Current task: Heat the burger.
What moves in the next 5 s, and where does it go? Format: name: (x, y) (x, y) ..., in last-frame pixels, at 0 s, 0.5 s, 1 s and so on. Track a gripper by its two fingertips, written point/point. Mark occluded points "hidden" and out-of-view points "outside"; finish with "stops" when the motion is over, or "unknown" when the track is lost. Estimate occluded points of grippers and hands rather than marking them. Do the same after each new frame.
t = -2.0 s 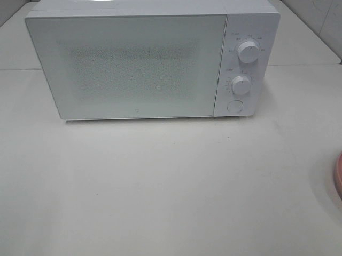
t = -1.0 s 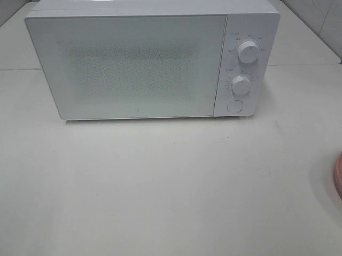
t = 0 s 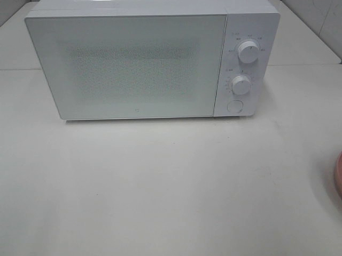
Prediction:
black robot gripper: outside (337, 83)/(341, 83) (307, 85)/(312, 85) (280, 85)/(285, 85) (259, 90)/(264, 91) (237, 95)/(244, 96) (239, 103)/(243, 106) (243, 109)/(245, 114) (243, 114)/(244, 119) (244, 120)/(245, 125) (242, 117)/(243, 121)

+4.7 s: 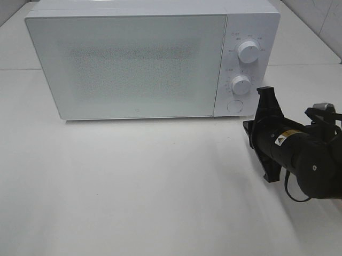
white microwave door: (130, 67) (130, 67) (130, 67) (130, 67) (128, 75) (126, 84) (114, 97) (92, 116) (87, 118) stops
black robot gripper: (244, 122)/(245, 127) (241, 113)/(242, 118) (237, 107)/(238, 111) (234, 106)/(235, 110) (232, 105)/(233, 109) (230, 104)/(231, 109) (230, 104)/(231, 108) (231, 103)/(232, 108) (236, 105)/(237, 109) (243, 111)/(245, 115) (253, 120)/(255, 124)

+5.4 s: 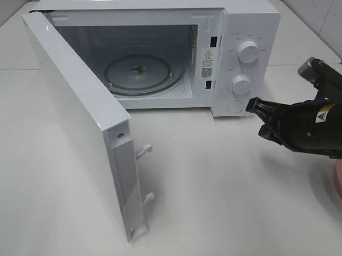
black robot gripper: (259, 132)/(262, 135) (275, 174)/(286, 175) (293, 197)/(322, 195) (300, 188)/(330, 182) (329, 170)/(341, 165) (336, 166)/(341, 162) (329, 181)/(341, 176) (330, 190)/(341, 184) (332, 197)/(341, 189) (339, 197)/(341, 189) (340, 201)/(341, 195)

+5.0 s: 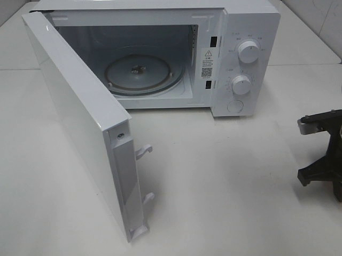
pink plate: hidden hidden hidden (341, 172) (341, 169) (340, 161) (337, 155) (334, 152) (326, 143) (313, 137) (287, 136)
burger with lettuce: hidden hidden hidden hidden hidden hidden hidden hidden (331, 108) (321, 108) (292, 107)
black robot gripper: (340, 201)/(341, 195) (340, 193)/(341, 188) (339, 188)/(341, 182) (338, 182)/(341, 176) (340, 180)/(341, 174) (338, 179)/(341, 173) (336, 179)/(339, 172) (334, 177)/(338, 170) (328, 169)/(331, 162) (318, 164)/(321, 157) (297, 158)/(299, 150)

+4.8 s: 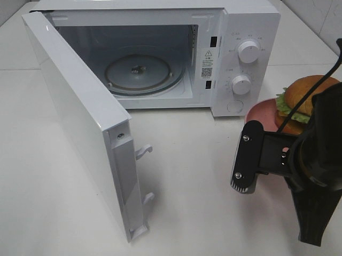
white microwave door: (87, 118) (87, 118) (87, 118) (86, 119) (82, 121) stops
pink plate: (302, 136) (265, 137) (228, 138) (196, 137) (185, 129) (181, 119) (177, 111) (159, 104) (147, 92) (141, 81) (141, 71)
burger with lettuce: (309, 107) (266, 107) (222, 107) (185, 105) (175, 97) (174, 88) (171, 81) (155, 76) (146, 66) (142, 57) (143, 49)
black robot gripper: (310, 162)/(313, 155) (278, 152)/(280, 143) (247, 142)/(247, 130) (221, 131)/(219, 118) (218, 118)/(216, 107) (218, 104)/(216, 94) (213, 93)/(210, 83) (193, 85)/(190, 76) (180, 73)/(177, 64) (170, 61)/(168, 52) (166, 52)/(164, 44)

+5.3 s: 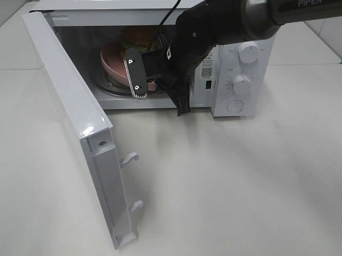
black robot gripper: (163, 47)/(161, 38) (156, 45)/(154, 37) (160, 44)/(158, 36) (158, 49)/(156, 39) (153, 61)/(152, 41) (150, 74)/(150, 37) (151, 84)/(152, 37) (158, 101)/(164, 36) (172, 113)/(183, 41) (188, 128)/(203, 51) (198, 138)/(215, 58)

